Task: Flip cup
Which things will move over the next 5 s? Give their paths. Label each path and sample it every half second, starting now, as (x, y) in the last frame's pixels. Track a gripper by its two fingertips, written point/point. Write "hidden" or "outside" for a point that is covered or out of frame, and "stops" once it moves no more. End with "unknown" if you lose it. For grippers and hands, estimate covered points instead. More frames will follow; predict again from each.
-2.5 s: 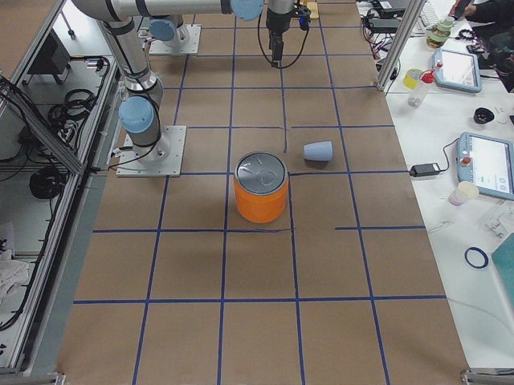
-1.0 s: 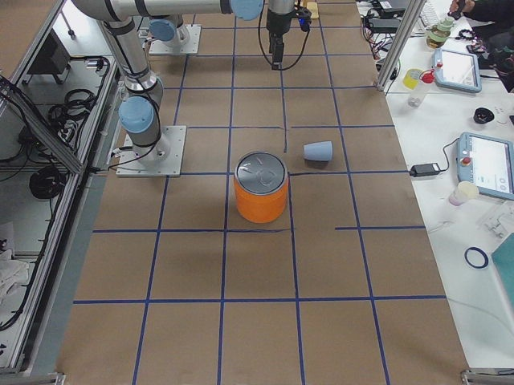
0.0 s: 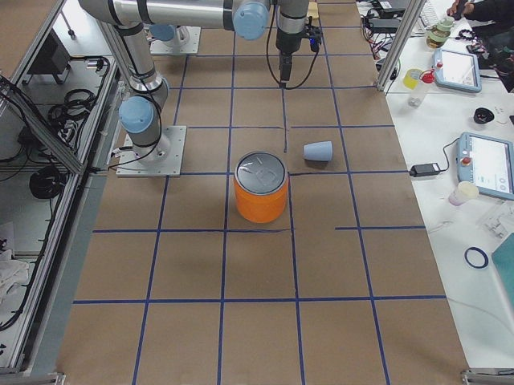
light blue cup: (318, 152) (318, 152) (318, 152) (318, 152) (320, 149) (325, 142) (327, 129) (323, 99) (315, 81) (307, 66) (301, 65)
robot's right gripper: (281, 69)/(281, 86) (305, 99)/(306, 116) (312, 126)/(312, 142) (314, 138)/(313, 155) (318, 145)/(317, 161) (321, 147)/(321, 160) (328, 125)/(333, 139) (318, 89)/(330, 98) (307, 75)/(323, 77) (300, 66)/(315, 65) (293, 66)/(308, 64)

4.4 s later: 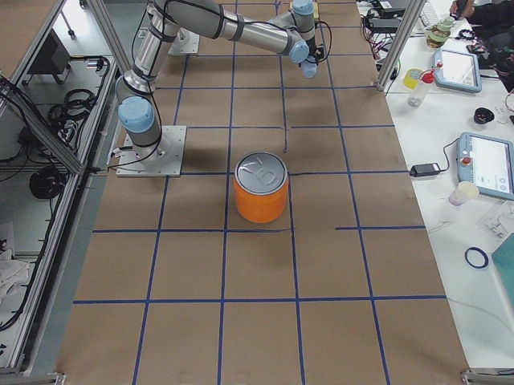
light blue cup: (308, 67) (302, 65) (299, 66) (296, 67) stops
robot's left gripper: outside outside outside outside outside outside outside (293, 21)/(294, 23) (298, 42)/(300, 40) (299, 53)/(302, 49) (297, 59)/(300, 54)
robot's right gripper: (302, 67)/(317, 65) (294, 65)/(309, 64) (288, 69)/(303, 67) (287, 66)/(304, 64) (290, 52)/(309, 52) (294, 54)/(306, 66) (287, 70)/(291, 86) (277, 61)/(276, 77) (274, 57)/(273, 73) stops

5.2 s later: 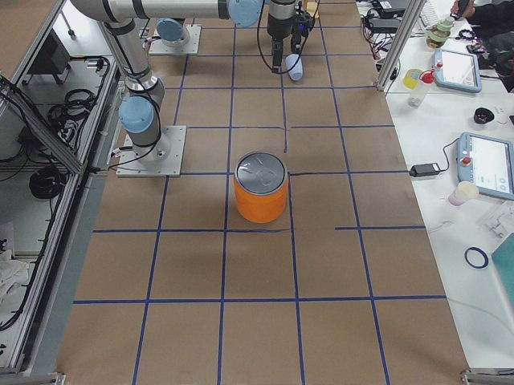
light blue cup: (294, 67) (294, 67) (294, 67) (296, 64) (299, 52) (301, 40) (303, 32) stops
robot's left gripper: (295, 60)/(299, 55) (295, 62)/(299, 57) (297, 61)/(298, 59) (299, 58)/(299, 57) (303, 48)/(303, 48) (304, 36)/(305, 37) (306, 27)/(306, 27) (306, 29)/(306, 30) (306, 27)/(306, 32) (305, 12)/(304, 23) outside

